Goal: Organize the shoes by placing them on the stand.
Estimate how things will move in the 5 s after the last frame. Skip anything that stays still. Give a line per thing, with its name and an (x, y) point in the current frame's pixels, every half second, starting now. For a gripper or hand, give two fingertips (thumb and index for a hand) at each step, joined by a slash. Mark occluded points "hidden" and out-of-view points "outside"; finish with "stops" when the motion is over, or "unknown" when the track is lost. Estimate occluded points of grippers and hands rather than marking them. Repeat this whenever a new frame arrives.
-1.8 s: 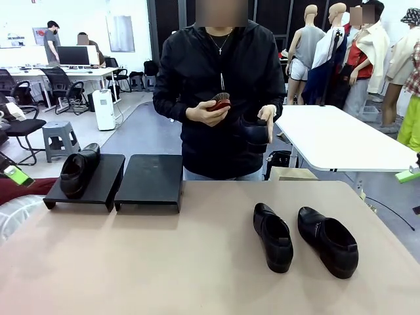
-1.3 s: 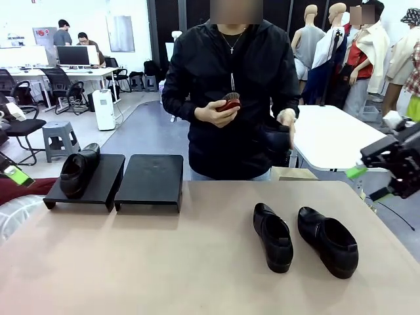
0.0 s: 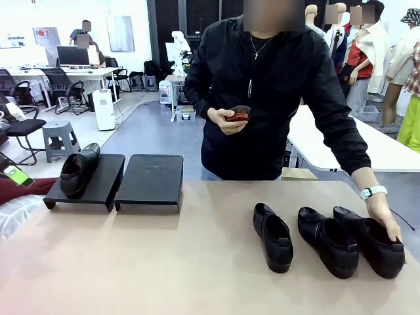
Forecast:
black leather shoe: (274, 238) (274, 238) (274, 238) (274, 238) (274, 238) (274, 238) (273, 238) (275, 233) (285, 227) (313, 221) (272, 227)
red wooden shoe brush: (238, 114) (217, 148) (199, 175) hidden hidden hidden hidden hidden hidden hidden hidden
hand on the left: (234, 113)/(247, 122) (214, 150)/(216, 156) (198, 179)/(192, 184) outside outside outside outside outside (196, 183)/(191, 188) (201, 184)/(196, 191) outside
hand on the right: (393, 240)/(402, 247) (322, 203)/(325, 203) (263, 175)/(264, 171) (258, 184)/(262, 189) (253, 183)/(257, 189) (253, 182)/(258, 188) (255, 183)/(260, 189) outside outside (274, 186)/(278, 192) outside
robot's right gripper: outside outside (373, 212)/(337, 194) (289, 230)/(256, 219) (275, 227)/(246, 217) (271, 234)/(243, 226) (264, 236)/(248, 233) (261, 232)/(260, 232) (280, 210)/(279, 210) (306, 205)/(305, 205) (258, 207)/(257, 206)

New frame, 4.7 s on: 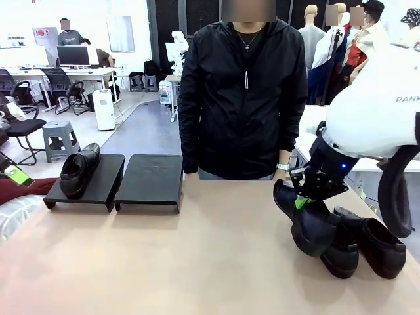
black leather shoe: (306, 219) (249, 233) (192, 247) (188, 256) stops
robot's left gripper: (24, 181)/(32, 183) (24, 181)/(32, 183) (24, 181)/(32, 182) (24, 181)/(32, 182) (24, 181)/(32, 183) (24, 181)/(31, 183) (24, 181)/(31, 183) (24, 181)/(31, 183) (24, 181)/(31, 183) (26, 179)/(33, 182) (33, 175)/(38, 179)
robot's right gripper: (301, 206)/(300, 206) (209, 222)/(208, 222) (182, 235)/(181, 235) (177, 249)/(175, 249) (180, 235)/(163, 233) (254, 207)/(220, 197) (374, 198)/(355, 171) (381, 199)/(361, 170) stops

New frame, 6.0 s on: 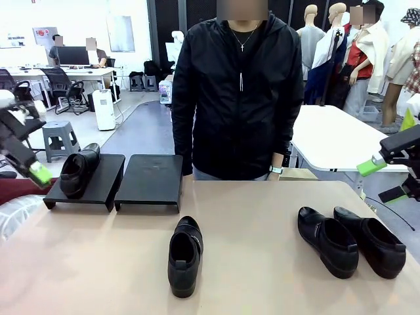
black leather shoe: (185, 257) (185, 257) (185, 257) (185, 257) (185, 257) (185, 257) (185, 257) (185, 257) (182, 252) (178, 241) (139, 228)
robot's left gripper: (49, 182)/(48, 186) (86, 219)/(73, 215) (86, 219)/(73, 215) (102, 222)/(82, 221) (163, 230)/(131, 228) (174, 239)/(141, 240) (180, 253)/(148, 253) (177, 255)/(157, 255) (170, 256)/(168, 256) (166, 240)/(165, 240) (111, 217)/(109, 217)

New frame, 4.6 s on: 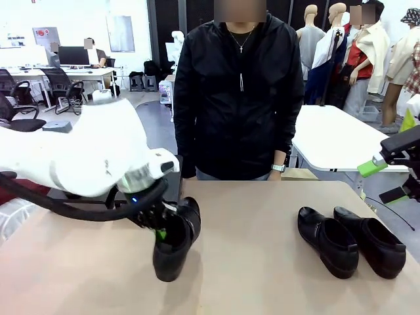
black leather shoe: (177, 239) (129, 226) (138, 219) (127, 153) (126, 156) (124, 157) (107, 157) (105, 164) (104, 171) stops
robot's left gripper: (160, 234)/(159, 234) (111, 219)/(110, 219) (120, 212)/(119, 212) (116, 153)/(115, 153) (116, 155)/(115, 155) (113, 155)/(112, 155) (95, 155)/(94, 155) (93, 168)/(92, 168) (99, 160)/(86, 160) (86, 128)/(62, 134) (21, 162)/(13, 174)

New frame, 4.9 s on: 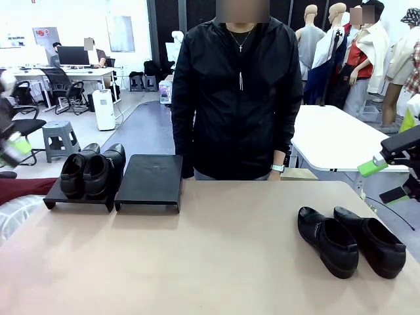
robot's left gripper: (31, 149)/(20, 162) (18, 174)/(11, 184) (18, 170)/(11, 181) stops
robot's right gripper: (383, 201)/(363, 173) (383, 200)/(363, 173) (383, 200)/(363, 173) (383, 200)/(363, 173) (373, 204)/(349, 181) (350, 201)/(317, 200) (352, 199)/(319, 196) (373, 218)/(339, 213) (368, 243)/(336, 237) (366, 250)/(334, 244) (360, 250)/(340, 246)

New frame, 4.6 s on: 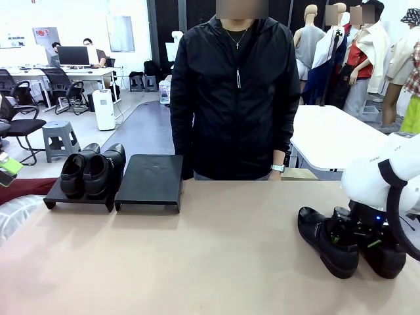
black leather shoe: (329, 242) (332, 242) (335, 241) (339, 238) (346, 224) (346, 213) (325, 220) (243, 234) (176, 247) (172, 253) (172, 255)
robot's right gripper: (366, 251)/(334, 244) (358, 250)/(341, 247) (351, 246)/(349, 246) (350, 243)/(350, 243) (354, 214)/(354, 214) (350, 205)/(350, 205) (322, 205)/(322, 205) (228, 224)/(228, 224) (180, 238)/(180, 238) (179, 248)/(178, 248) (183, 240)/(169, 237)

